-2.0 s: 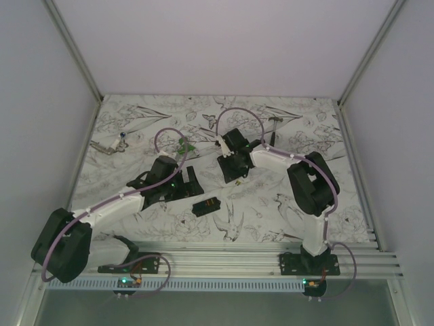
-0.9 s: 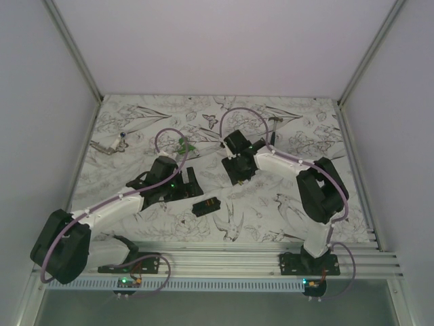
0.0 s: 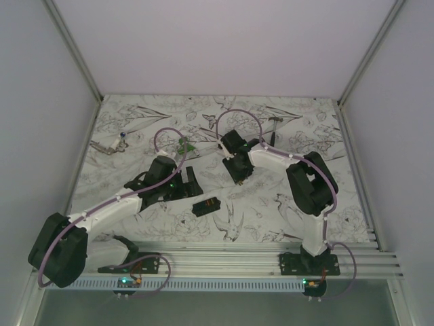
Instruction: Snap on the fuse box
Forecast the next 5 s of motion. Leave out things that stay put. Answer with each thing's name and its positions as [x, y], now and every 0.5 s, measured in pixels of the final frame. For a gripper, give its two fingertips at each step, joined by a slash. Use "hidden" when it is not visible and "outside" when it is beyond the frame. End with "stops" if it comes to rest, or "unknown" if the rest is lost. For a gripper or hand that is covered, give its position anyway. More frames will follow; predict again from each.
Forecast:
small yellow fuse: [240, 183] [240, 181] hidden hidden hidden hidden [214, 162] [219, 171] [222, 178] stops
robot's left gripper: [182, 195]/[202, 191] [185, 194]/[204, 191] [197, 186]/[212, 186] [211, 171]/[220, 173] [214, 166]/[220, 167] [217, 167]/[218, 167] [215, 166]/[215, 167] [221, 177]/[221, 177] [223, 182]/[223, 182] [223, 183]/[224, 183] [209, 181]/[215, 187]
robot's right gripper: [236, 183]/[241, 180] [237, 183]/[241, 181] [230, 170]/[234, 169] [219, 163]/[223, 163] [216, 162]/[220, 163] [216, 163]/[219, 163] [218, 159]/[224, 160] [224, 169]/[226, 163] [224, 180]/[224, 173] [223, 180]/[223, 179] [223, 177]/[223, 177]

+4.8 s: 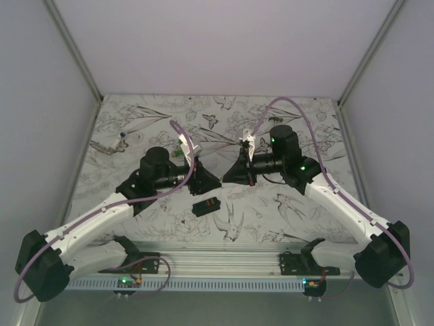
robot's left gripper: [219, 180]/[221, 184] [190, 191]/[201, 194] [183, 210]/[196, 208] [187, 212]/[200, 208] [188, 212]/[201, 208] stops
robot's right gripper: [223, 179]/[223, 179] [224, 182]/[224, 182] [221, 197]/[221, 197] [219, 201]/[219, 201] [217, 199]/[217, 199] stops

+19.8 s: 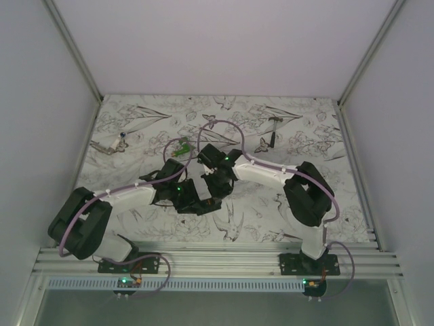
black fuse box: [207, 206] [207, 201] [206, 197] [206, 197] [206, 198] [209, 201] [213, 204] stops
small yellow fuse: [213, 200] hidden hidden [210, 190] [209, 191] [210, 194] [212, 196] stops
robot's left gripper: [196, 211]/[204, 208] [197, 211]/[204, 207] [193, 209]/[202, 205] [189, 199]/[200, 194] [203, 188]/[209, 185] [207, 197]/[212, 194] [203, 197]/[209, 195] [207, 195]/[210, 194] stops
robot's right gripper: [215, 204]/[215, 204] [221, 209]/[221, 209] [225, 209]/[225, 208] [215, 183]/[221, 181] [212, 190]/[219, 190] [211, 190]/[215, 190] [213, 192]/[217, 192] [213, 193]/[216, 193] [213, 194]/[215, 194] stops

